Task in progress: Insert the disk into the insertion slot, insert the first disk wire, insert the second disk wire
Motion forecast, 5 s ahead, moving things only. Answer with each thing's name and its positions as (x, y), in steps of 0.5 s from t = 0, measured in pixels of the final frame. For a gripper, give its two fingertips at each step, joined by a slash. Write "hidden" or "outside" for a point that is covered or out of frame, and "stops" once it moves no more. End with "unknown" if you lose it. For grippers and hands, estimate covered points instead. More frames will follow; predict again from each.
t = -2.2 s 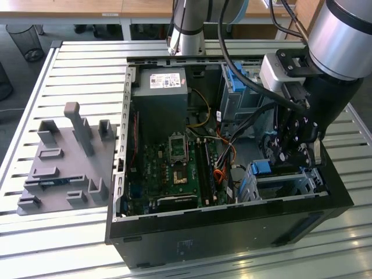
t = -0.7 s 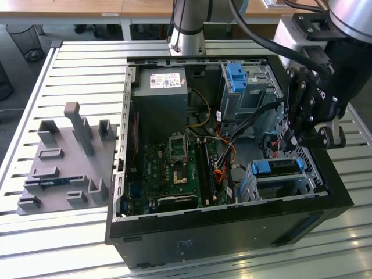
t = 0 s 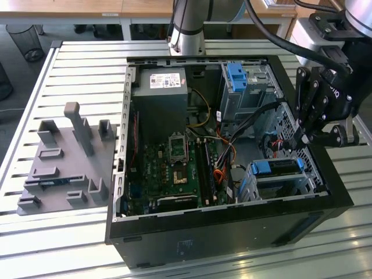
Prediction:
gripper: (301, 139)/(302, 139) (303, 138)/(303, 138) (301, 137)/(304, 140) (298, 132)/(305, 145) (295, 133)/(302, 145) (292, 131)/(298, 143) (291, 132)/(297, 144) (290, 131)/(295, 143) (289, 132)/(293, 141) (290, 135)/(292, 138) (290, 135)/(292, 138)

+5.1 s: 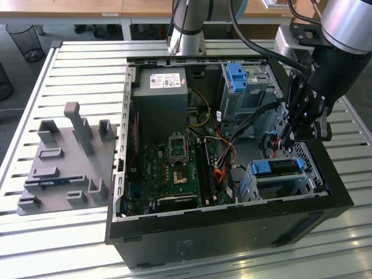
gripper: (290, 135)/(292, 138) (290, 135)/(292, 138) (290, 135)/(292, 138) (290, 135)/(292, 138) (290, 135)/(292, 138) (290, 136)/(292, 139) (291, 138)/(293, 141) (292, 138)/(293, 141) (293, 140)/(295, 143) stops

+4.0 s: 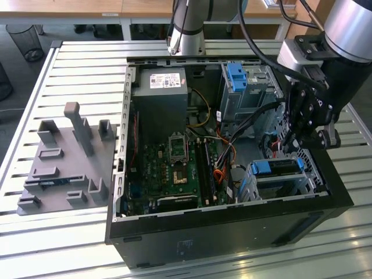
black disk power connector with red and orange wires: (282, 148) (283, 149) (283, 150) (283, 152) (284, 153) (284, 153) stops
gripper: (293, 140)/(295, 143) (293, 141)/(295, 144) (292, 142)/(294, 145) (293, 144)/(295, 147) (293, 145)/(295, 148) (293, 146)/(295, 149) (294, 148)/(296, 151) stops

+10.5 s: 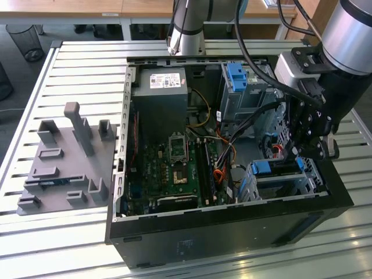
gripper: (295, 149)/(295, 149) (295, 148)/(295, 149) (295, 148)/(296, 148) (296, 147)/(296, 147) (296, 146)/(296, 146) (292, 147)/(293, 147) (291, 145)/(291, 146) (290, 143)/(290, 143) (284, 144)/(284, 144) (283, 143)/(283, 143) (281, 139)/(281, 139)

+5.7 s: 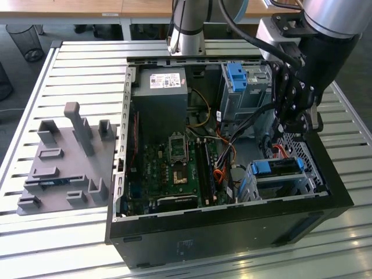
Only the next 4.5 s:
gripper: (277, 133)/(277, 133) (276, 133)/(276, 134) (274, 131)/(276, 134) (272, 131)/(276, 138) (271, 133)/(275, 140) (271, 135)/(275, 141) (271, 137)/(274, 141) stops

